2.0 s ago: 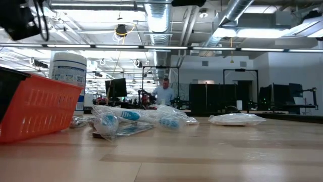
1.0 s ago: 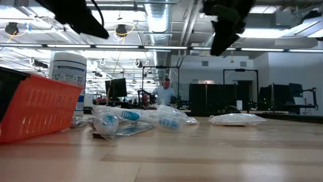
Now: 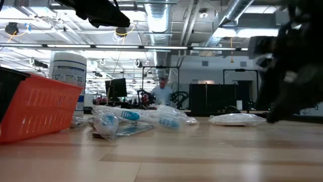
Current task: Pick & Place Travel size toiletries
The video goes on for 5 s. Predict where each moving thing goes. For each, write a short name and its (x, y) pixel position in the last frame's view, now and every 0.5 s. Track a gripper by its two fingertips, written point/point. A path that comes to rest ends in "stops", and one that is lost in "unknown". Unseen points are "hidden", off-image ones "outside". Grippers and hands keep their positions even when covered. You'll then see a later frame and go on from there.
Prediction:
white plastic toiletry packet: (237, 119) (226, 115) (219, 116) (218, 117) (218, 117) (214, 107) (204, 81) (195, 54) (198, 22) (184, 6) hidden
robot's left gripper: (129, 24)/(129, 22) (129, 24)/(128, 21) (129, 24)/(128, 21) (129, 24)/(128, 22) (129, 24)/(128, 21) (129, 24)/(128, 21) (129, 24)/(128, 21) (129, 24)/(128, 21) (131, 19)/(130, 17) (138, 6)/outside outside
robot's right gripper: (267, 122)/(256, 110) (247, 126)/(241, 107) (235, 108)/(235, 107) (242, 114)/(241, 110) (234, 124)/(231, 110) (223, 122)/(223, 111) (221, 121)/(221, 121) (209, 59)/(209, 59) outside outside outside

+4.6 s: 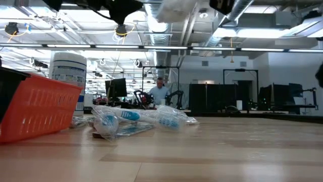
robot's left gripper: (141, 5)/outside outside outside outside outside outside outside outside outside outside outside

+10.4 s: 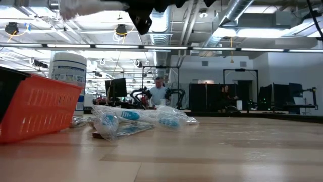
black bin: (8, 94) (8, 94) (8, 94) (8, 94) (8, 94) (8, 94) (10, 96) (12, 98) (9, 94) (6, 90) (6, 90)
robot's right gripper: (103, 0)/(103, 2) (104, 4)/(104, 6) (114, 8)/(110, 19) (131, 32)/(121, 44) (141, 31)/(122, 38) outside outside/(93, 3) (85, 10)/(76, 24) (84, 7)/(75, 22) (84, 7)/(75, 22) (99, 29)/(87, 40)

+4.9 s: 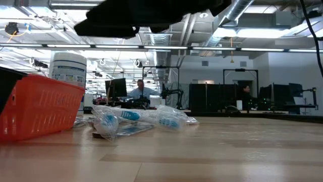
robot's left gripper: outside outside (83, 7)/(86, 1) (84, 29)/(88, 27) (91, 64)/(95, 64) (117, 82)/(119, 81) (115, 81)/(112, 77) (105, 79)/(104, 78) (105, 109)/(105, 109) (126, 101)/(126, 101) (107, 107)/(107, 107)
robot's right gripper: (92, 20)/(81, 32) (130, 23)/(120, 34) (175, 48)/(167, 54) (172, 20)/(171, 23) (158, 43)/(158, 44) (151, 52)/(151, 56) (148, 69)/(148, 73) (150, 73)/(149, 77) (150, 73)/(149, 76) (151, 75)/(150, 77) (155, 81)/(153, 83)

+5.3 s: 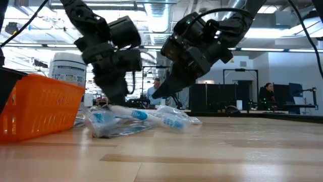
wrapped blue and white toothbrush: (105, 120) (105, 120) (103, 121) (99, 123) (99, 124) (100, 124) (110, 123) stops
wrapped blue and white toothbrush: (149, 117) (152, 117) (154, 118) (157, 121) stops
clear plastic pouch: (178, 115) (181, 116) (182, 116) (183, 116) stops
small flat wrapped toiletry: hidden hidden hidden hidden hidden hidden (134, 113) (112, 85) (62, 37) hidden hidden
robot's left gripper: (125, 108)/(125, 108) (117, 108)/(117, 108) (128, 111)/(125, 110) (136, 111)/(133, 110) (136, 111)/(132, 111) (135, 124)/(131, 126) (136, 110)/(136, 110) (115, 86)/(114, 85) (71, 44)/(69, 41) (39, 88)/(35, 84) (40, 92)/(29, 81)

